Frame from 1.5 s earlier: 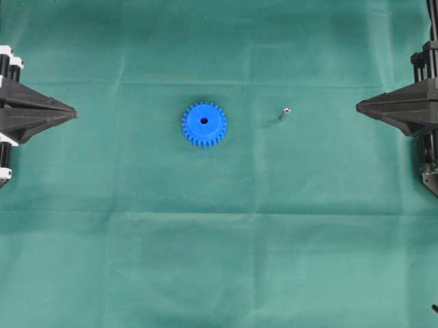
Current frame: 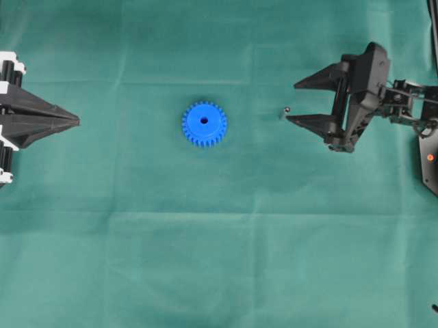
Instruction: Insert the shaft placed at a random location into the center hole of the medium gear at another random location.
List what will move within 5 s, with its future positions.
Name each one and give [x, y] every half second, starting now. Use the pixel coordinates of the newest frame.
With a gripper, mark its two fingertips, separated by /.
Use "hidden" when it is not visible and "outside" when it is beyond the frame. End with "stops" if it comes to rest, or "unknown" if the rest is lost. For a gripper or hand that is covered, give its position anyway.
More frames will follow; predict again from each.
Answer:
small metal shaft: [285, 113] [285, 113] [285, 113] [284, 111] [283, 105] [282, 100] [259, 101] [231, 105] [203, 107] [203, 108] [202, 112]
robot's right gripper: [285, 119]/[293, 83] [279, 122]/[287, 88] [280, 112]/[283, 100] [279, 109]/[281, 104] [277, 99]/[278, 94] [277, 94]/[279, 89] [266, 98]/[267, 92] [221, 101]/[222, 95] [195, 102]/[196, 96] [195, 103]/[196, 97] [193, 111]/[194, 105]

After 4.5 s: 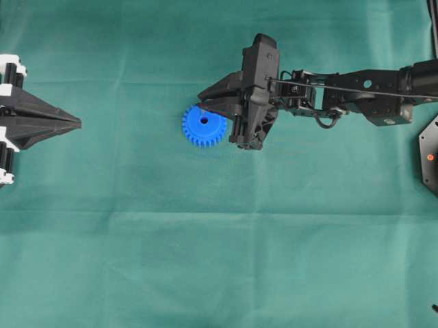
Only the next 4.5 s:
small metal shaft: [203, 108] [202, 113] [201, 114] [202, 114] [202, 114] [203, 117] [204, 119] stops
robot's right gripper: [195, 103]/[195, 97] [193, 111]/[193, 105] [190, 111]/[191, 106] [191, 109]/[192, 103] [193, 109]/[193, 104] [195, 113]/[195, 108] [196, 119]/[197, 113] [197, 120]/[198, 114] [197, 123]/[198, 111] unknown

